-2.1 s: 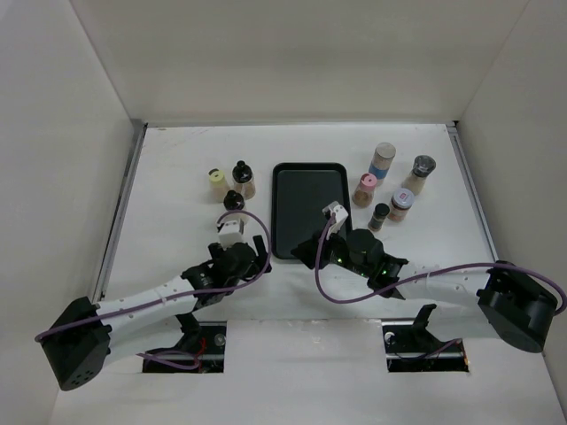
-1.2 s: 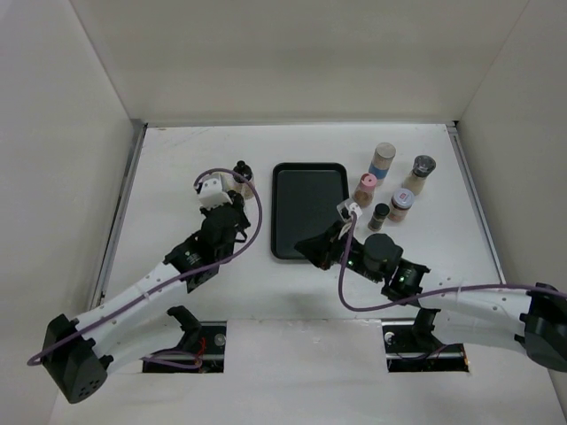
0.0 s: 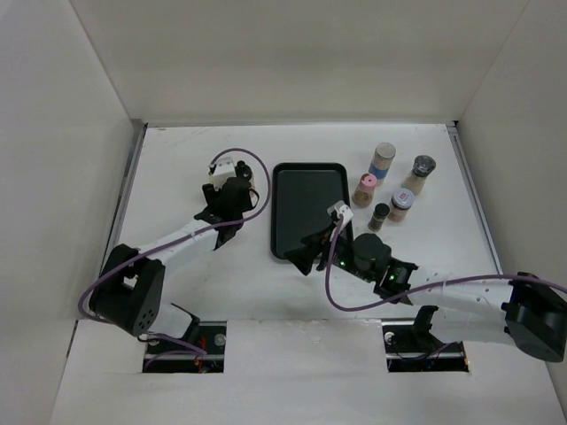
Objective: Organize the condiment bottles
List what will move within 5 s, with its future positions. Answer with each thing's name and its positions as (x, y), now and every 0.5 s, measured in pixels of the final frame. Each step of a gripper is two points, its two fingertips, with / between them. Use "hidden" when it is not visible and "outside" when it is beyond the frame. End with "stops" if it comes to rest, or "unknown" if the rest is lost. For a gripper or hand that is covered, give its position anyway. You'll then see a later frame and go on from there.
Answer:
black-capped white bottle: hidden (268, 171) hidden hidden (287, 166) (287, 166) (287, 166) (287, 166) (287, 166) hidden (287, 166)
black-capped brown bottle: (244, 180) (244, 180) (244, 180) (244, 180) hidden (244, 180) (244, 180) (244, 180) hidden (303, 175) (329, 168)
robot's left gripper: (221, 200)/(240, 196) (262, 167)/(282, 165) (277, 161)/(294, 161) (276, 156)/(300, 155) (251, 156)/(279, 152) (228, 176)/(254, 171) (234, 170)/(251, 166) (233, 173)/(253, 169) (238, 164)/(259, 160) (299, 167)/(320, 168) (321, 159)/(340, 161)
robot's right gripper: (284, 252)/(300, 240) (316, 228)/(319, 227) (321, 224)/(327, 222) (321, 224)/(327, 222) (320, 224)/(327, 223) (315, 227)/(329, 224) (313, 230)/(328, 227) (312, 230)/(329, 227) (316, 226)/(332, 222) (357, 211)/(362, 212) (370, 208)/(377, 210)

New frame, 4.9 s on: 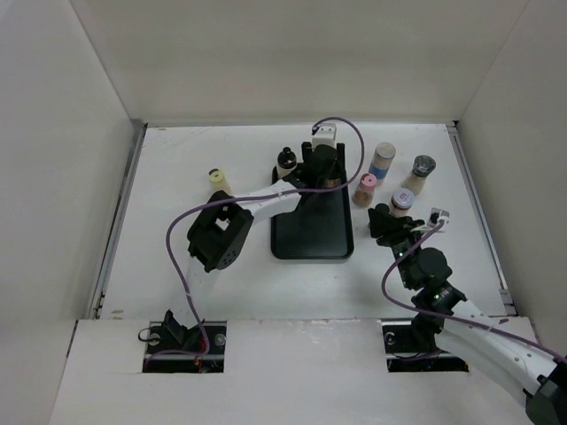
tall blue-label jar: (381, 164) (381, 164) (381, 164) (381, 164) (381, 164) (381, 164) (382, 163) (385, 158) (378, 122) (307, 166) (308, 179)
robot's left gripper: (320, 160)/(340, 161) (323, 159)/(341, 160) (322, 157)/(347, 160) (313, 143)/(345, 145) (235, 214)/(262, 207) (226, 228)/(252, 219) stops
robot's right gripper: (370, 208)/(376, 210) (369, 210)/(376, 212) (366, 209)/(379, 212) (371, 210)/(377, 211) (371, 163)/(391, 172) (378, 145)/(407, 154) (372, 143)/(399, 149) (378, 149)/(397, 153) (375, 101)/(398, 105) (300, 158)/(320, 154) (300, 170)/(319, 166)

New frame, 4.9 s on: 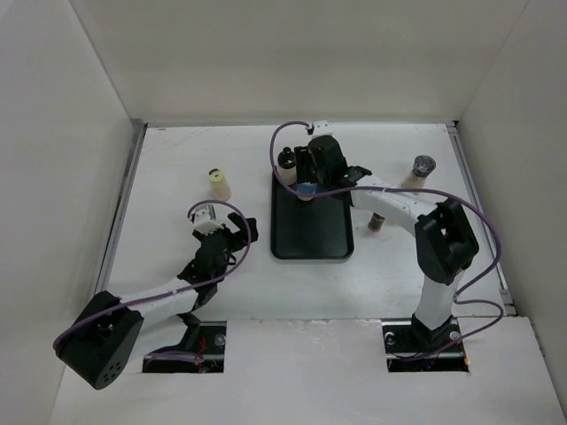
pink-capped shaker: hidden hidden hidden (365, 189) (365, 189) (347, 188) (336, 193) stops
robot's left gripper: (228, 227)/(253, 218) (229, 227)/(254, 218) (229, 227)/(254, 218) (230, 228)/(255, 219) (231, 229)/(257, 221) (233, 230)/(258, 222) (233, 230)/(258, 222) (235, 230)/(258, 223) (238, 202)/(249, 198) (195, 194)/(220, 179) (201, 176)/(225, 165)
robot's right gripper: (299, 169)/(318, 165) (304, 167)/(323, 164) (307, 162)/(334, 159) (366, 163)/(392, 169) (362, 180)/(377, 183) (344, 168)/(360, 170) (332, 185)/(347, 185) (330, 181)/(354, 182) (347, 198)/(354, 198) (334, 203)/(351, 203) (332, 202)/(350, 203)

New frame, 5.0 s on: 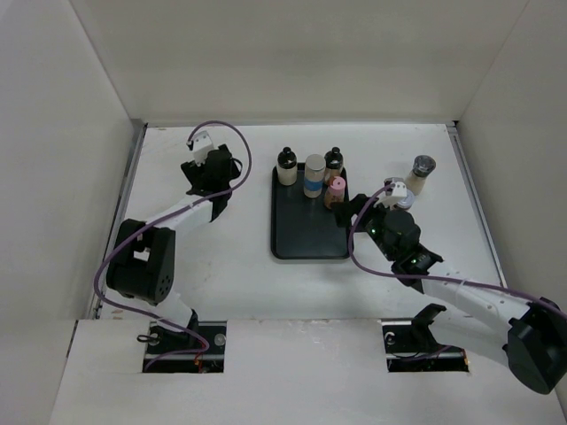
yellow-capped shaker: hidden hidden (252, 183) (291, 191) (291, 194) (287, 197) stops
small dark spice jar: hidden hidden hidden hidden hidden hidden hidden (378, 217) (378, 217) (373, 208) (325, 201)
robot's left gripper: (201, 176)/(224, 165) (209, 175)/(223, 170) (247, 171)/(262, 169) (287, 176)/(302, 176) (284, 179)/(298, 179) (274, 185)/(302, 186) (252, 178)/(286, 175) (218, 220)/(246, 210) (230, 221)/(257, 212) stops
robot's right gripper: (332, 203)/(350, 203) (331, 202)/(350, 203) (335, 203)/(353, 204) (340, 199)/(358, 202) (340, 200)/(359, 203) (340, 199)/(361, 203) (355, 199)/(357, 199) (371, 187)/(396, 195) (370, 199)/(392, 204) (375, 200)/(389, 203) (312, 189)/(326, 188)

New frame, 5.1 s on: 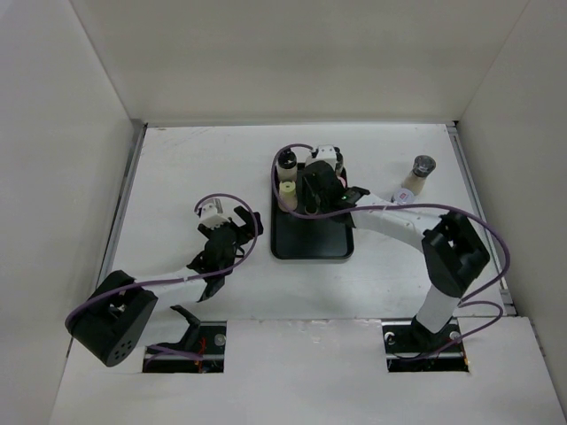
short white-lidded jar: (400, 205) (400, 205) (400, 205) (400, 205) (383, 211) (339, 227) (292, 236) (285, 239) stops
robot's right gripper: (307, 192)/(320, 191) (302, 194)/(319, 193) (306, 188)/(332, 186) (391, 194)/(420, 205) (394, 194)/(413, 202) (339, 211)/(361, 212) (281, 229)/(301, 224) (274, 235)/(294, 229) (283, 219)/(313, 214) (413, 156)/(441, 171) (412, 154)/(437, 166)

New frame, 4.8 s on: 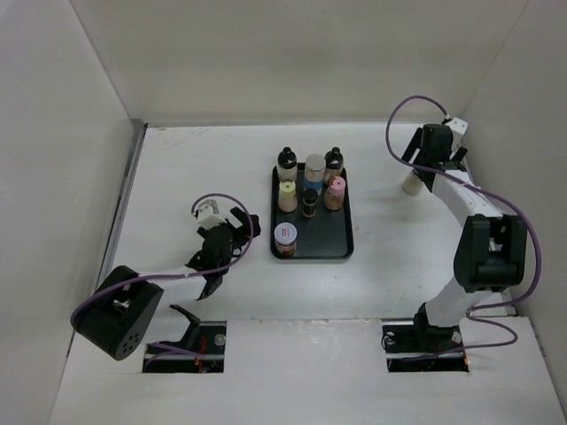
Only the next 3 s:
grey-topped glass grinder: (418, 175) (409, 180) (381, 198) (339, 228) (339, 231) stops
robot's right gripper: (415, 156)/(442, 168) (411, 164)/(429, 172) (361, 189)/(382, 193) (329, 217)/(349, 217) (326, 223)/(348, 221) (327, 209)/(357, 208) (395, 188)/(417, 207)

